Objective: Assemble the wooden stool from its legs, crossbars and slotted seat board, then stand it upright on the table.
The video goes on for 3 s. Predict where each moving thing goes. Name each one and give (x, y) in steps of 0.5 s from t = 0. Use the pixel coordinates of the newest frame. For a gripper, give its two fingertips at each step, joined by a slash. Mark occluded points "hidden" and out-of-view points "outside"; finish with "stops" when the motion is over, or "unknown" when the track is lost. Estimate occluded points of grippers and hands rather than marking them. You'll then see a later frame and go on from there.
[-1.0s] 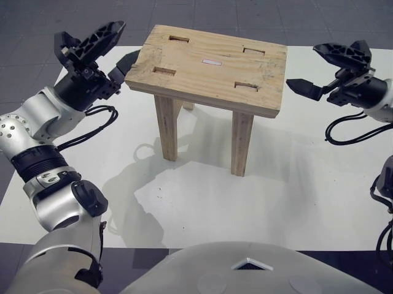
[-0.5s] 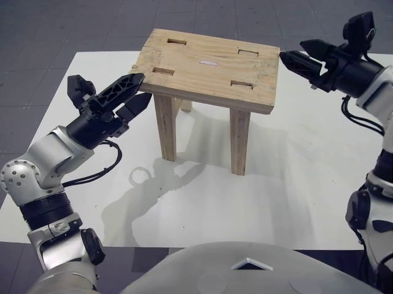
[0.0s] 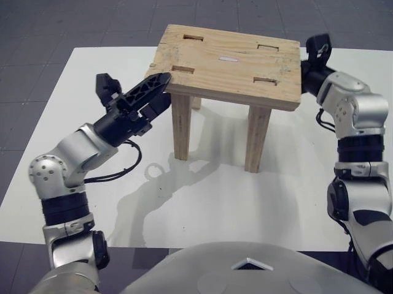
wooden stool: (223, 87) (233, 88) (234, 89) (234, 90) (226, 83) stops
left gripper: (170, 74)/(171, 94) (182, 76)/(179, 95) (130, 61)/(120, 73) (138, 7)/(108, 10) (150, 18)/(122, 20) (128, 17)/(95, 20) (135, 85)/(96, 85)
right gripper: (270, 66)/(279, 58) (298, 54)/(310, 48) outside (250, 23)/(259, 29) (235, 17)/(246, 22) (270, 19)/(283, 18) (304, 95)/(309, 92)

